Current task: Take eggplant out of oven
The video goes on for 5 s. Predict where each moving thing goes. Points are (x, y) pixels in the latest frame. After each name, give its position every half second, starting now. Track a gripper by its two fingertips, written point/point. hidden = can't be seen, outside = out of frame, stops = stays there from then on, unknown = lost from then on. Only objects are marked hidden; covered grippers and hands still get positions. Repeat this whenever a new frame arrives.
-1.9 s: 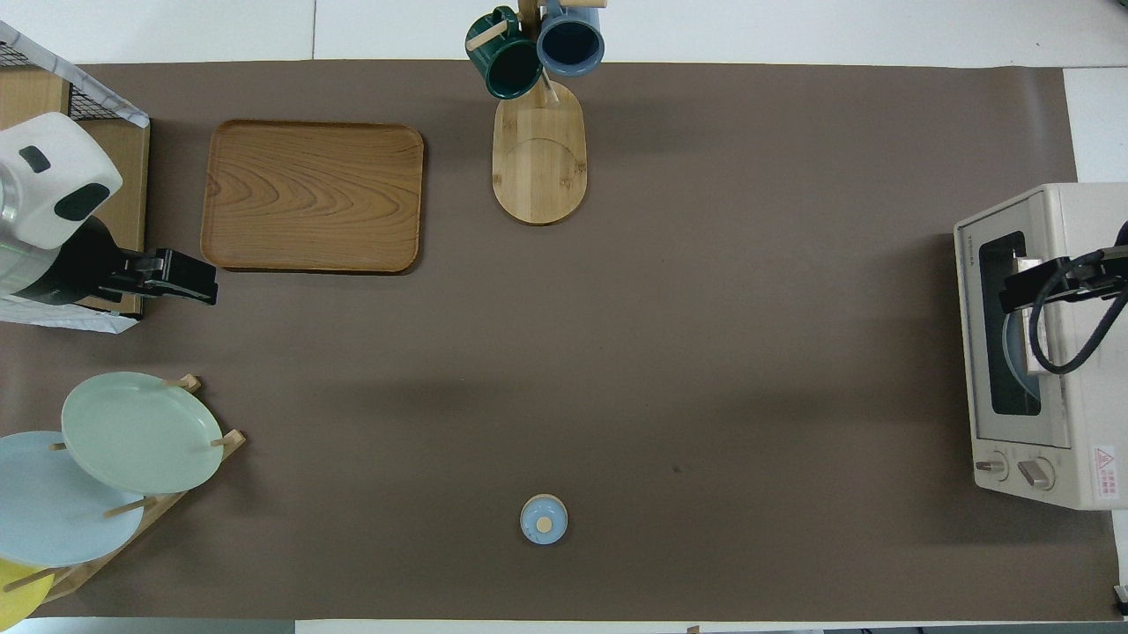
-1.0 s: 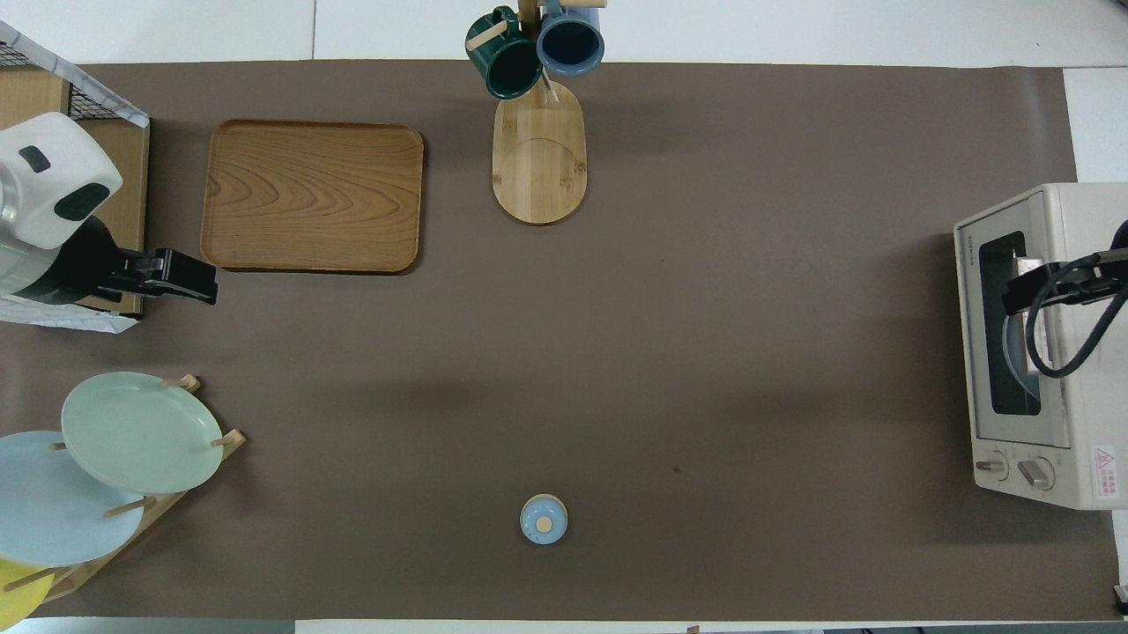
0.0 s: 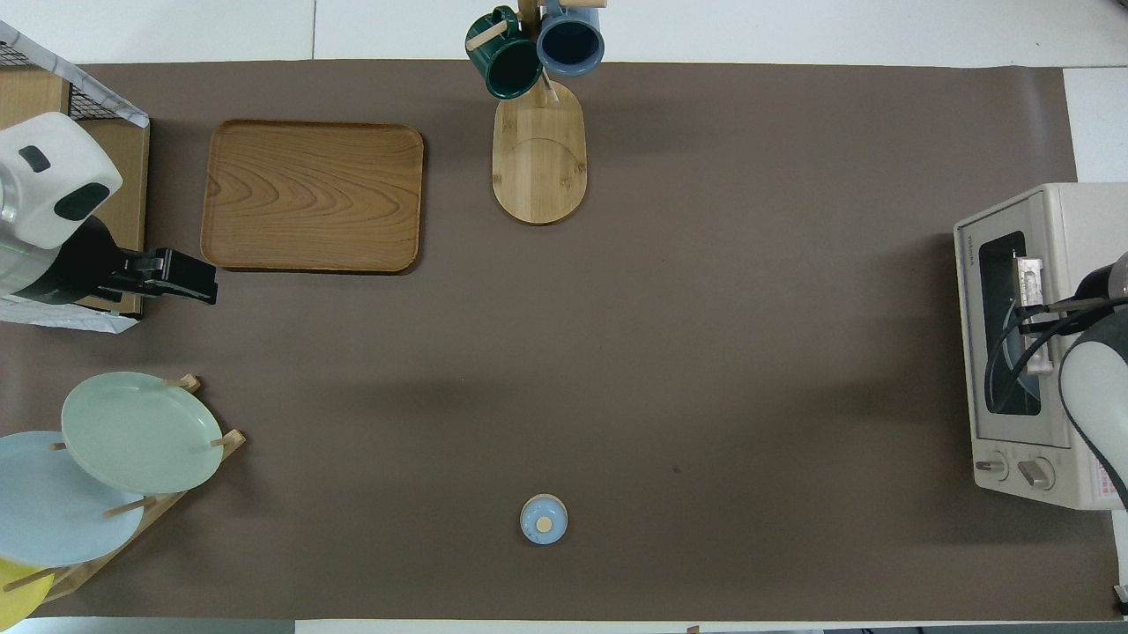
toaster oven door: (1012, 321) (1012, 321) (1009, 321) (989, 322) (941, 326) (926, 328) (916, 330) stops
robot's left gripper: (205, 291)/(116, 290) (205, 291)/(116, 290) (204, 290)/(115, 289) (196, 288)/(107, 288) (196, 283)/(106, 284) (195, 280)/(105, 280) (195, 275)/(105, 276) stops
robot's right gripper: (1036, 327)/(1036, 327) (1042, 329)/(1041, 329) (1035, 326)/(1035, 326) (1000, 324)/(999, 325) (884, 308)/(883, 308) (857, 311)/(856, 311) (843, 315)/(843, 315) (802, 308)/(802, 308) (931, 313)/(896, 315) (946, 334)/(918, 335) (934, 335)/(932, 335)

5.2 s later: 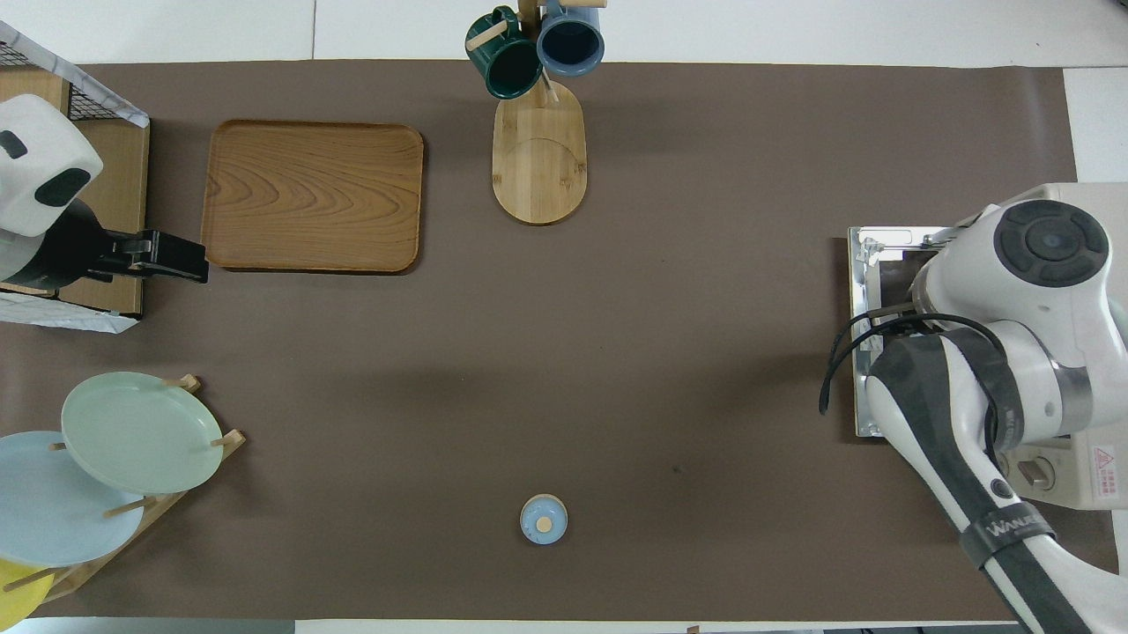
toaster oven door: (913, 331) (913, 331) (913, 331) (913, 331) (913, 331) (913, 331) (913, 331) (913, 331) (931, 329) (1001, 322) (1012, 321)
light blue plate: hidden (763, 312) (616, 329) (580, 337) stops
dark purple eggplant: hidden (781, 308) (644, 329) (596, 339) (573, 335) stops
robot's left gripper: (196, 269)/(107, 269) (205, 269)/(116, 269) (208, 269)/(119, 269) (211, 268)/(124, 269) (220, 266)/(134, 267) (357, 263)/(276, 265) (532, 305)/(460, 304) (596, 330)/(532, 329) (612, 340)/(550, 337) (611, 337)/(552, 334) (595, 332)/(565, 331)
robot's right gripper: (907, 325)/(906, 325) (704, 316)/(702, 316) (550, 325)/(549, 325) (516, 323)/(512, 322) (599, 297)/(571, 298) (741, 304)/(740, 305) (814, 321)/(813, 321) (838, 327)/(837, 327) (871, 318)/(870, 319) (1002, 321)/(1002, 321) (1051, 325)/(1028, 329)

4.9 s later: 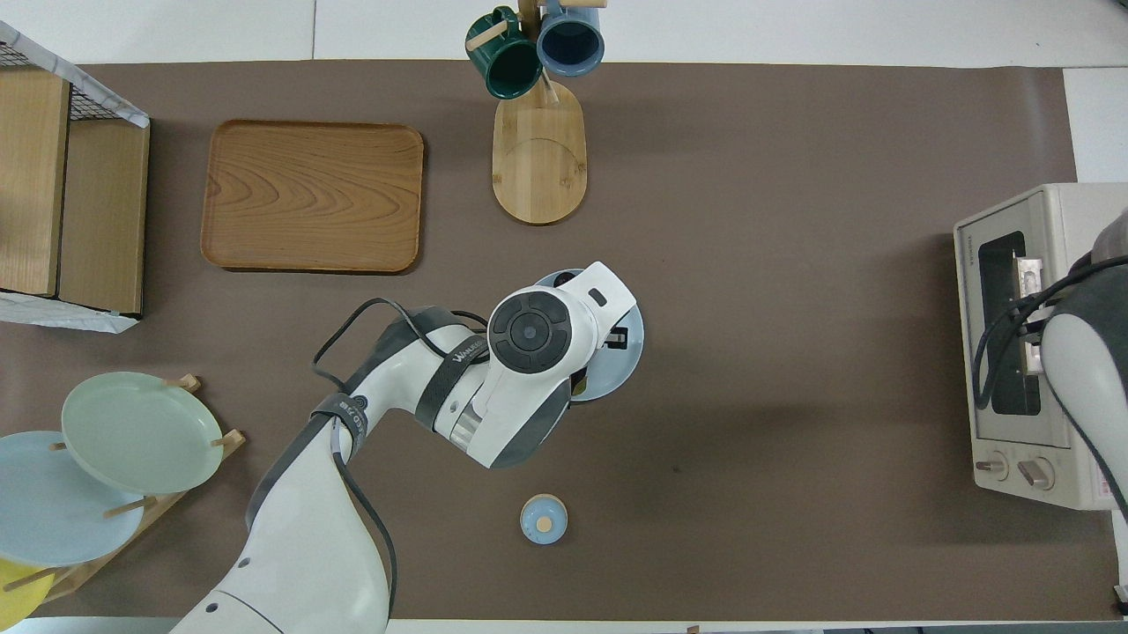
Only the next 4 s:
dark purple eggplant: (573, 335) (525, 299) (459, 249) (325, 202) (315, 189) stops
robot's left gripper: (600, 333)/(558, 331) (583, 321)/(561, 321) (479, 247)/(456, 250) (331, 201)/(309, 204) (329, 184)/(308, 186) (338, 179)/(288, 182) (251, 179)/(176, 184) (178, 265)/(86, 270) (199, 308)/(110, 313)
robot's right gripper: (1051, 334)/(1040, 336) (1028, 308)/(999, 313) (1057, 303)/(979, 315) (1071, 312)/(981, 324) (1100, 310)/(1007, 321) (1100, 305)/(1007, 316) (1090, 302)/(997, 315) (1088, 299)/(995, 312) (1090, 289)/(996, 302)

